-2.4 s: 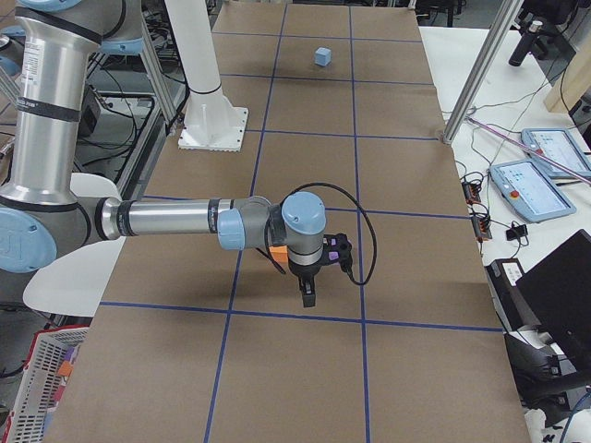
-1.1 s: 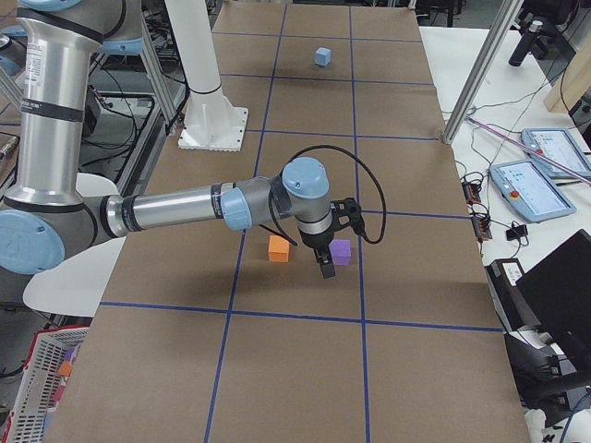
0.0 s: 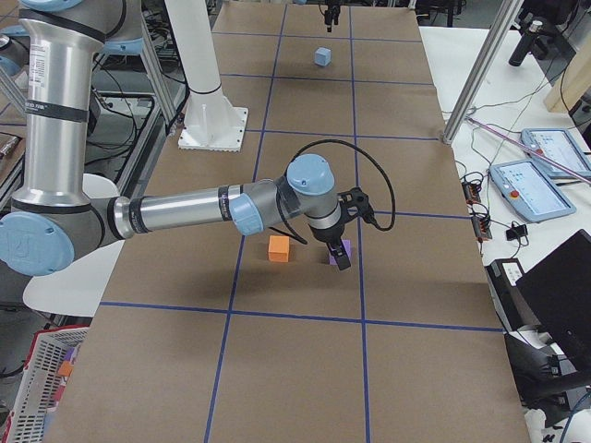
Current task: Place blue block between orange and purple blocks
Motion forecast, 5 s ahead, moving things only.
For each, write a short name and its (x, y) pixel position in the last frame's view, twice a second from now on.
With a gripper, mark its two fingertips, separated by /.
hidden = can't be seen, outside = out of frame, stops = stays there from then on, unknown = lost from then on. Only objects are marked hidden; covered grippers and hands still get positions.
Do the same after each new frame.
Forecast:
light blue block: (322, 56) (322, 56) (322, 57) (323, 59) (323, 60) (324, 76) (324, 100) (324, 119) (324, 126) stops
robot's left gripper: (332, 29)/(326, 36) (328, 46)/(319, 54) (324, 52)/(315, 60) (323, 55)/(314, 63) (320, 62)/(314, 66) (323, 75)/(320, 79) (320, 102)/(318, 108) (319, 123)/(319, 130) (320, 122)/(320, 134) (328, 106)/(326, 117) (351, 67)/(347, 77)
robot's right gripper: (330, 238)/(344, 265) (330, 237)/(344, 264) (330, 237)/(343, 265) (330, 237)/(343, 265) (330, 237)/(343, 264) (330, 237)/(344, 264) (331, 236)/(344, 264) (330, 236)/(343, 264) (330, 235)/(343, 262) (340, 209)/(352, 237) (350, 158)/(357, 184)

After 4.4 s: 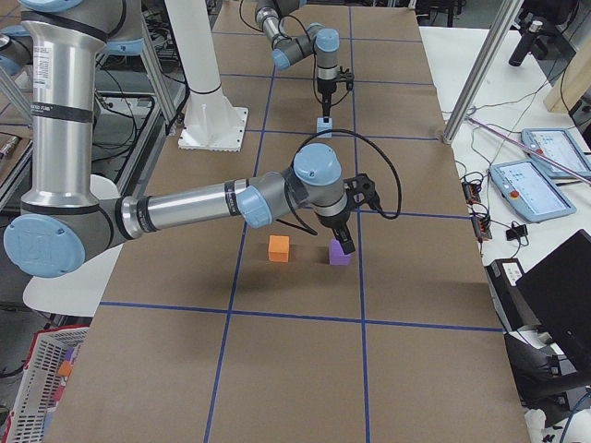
light blue block: (324, 127) (324, 127) (324, 127) (324, 127) (324, 127) (324, 127) (324, 127) (330, 127) (337, 126) (337, 148) (332, 183)
robot's left gripper: (324, 113)/(323, 125) (344, 77)/(341, 88) (360, 44)/(356, 54) (357, 23)/(353, 34) outside/(343, 4) outside outside outside outside outside outside
robot's right gripper: (335, 220)/(348, 248) (350, 172)/(358, 199) (346, 126)/(349, 148) (336, 104)/(337, 121) (329, 101)/(330, 115) (326, 113)/(327, 127) (323, 120)/(324, 134) (324, 125)/(325, 136) (332, 123)/(334, 132) (347, 126)/(349, 136) (346, 154)/(350, 165)

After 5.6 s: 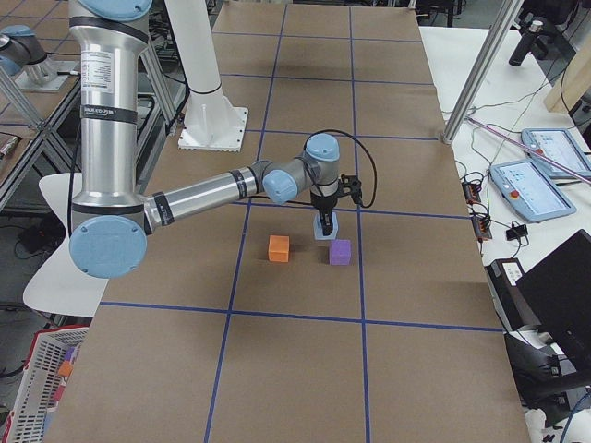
light blue block: (325, 227) (318, 238) (314, 245) (311, 246) (308, 248) (308, 248) hidden hidden hidden hidden hidden
robot's left gripper: outside outside outside outside outside outside outside outside/(328, 1) stops
robot's right gripper: (325, 219)/(328, 233) (319, 236)/(319, 250) (312, 241)/(311, 254) (308, 238)/(308, 255) (312, 229)/(313, 252) (319, 245)/(325, 272) (311, 267)/(318, 297) (307, 272)/(314, 303) stops

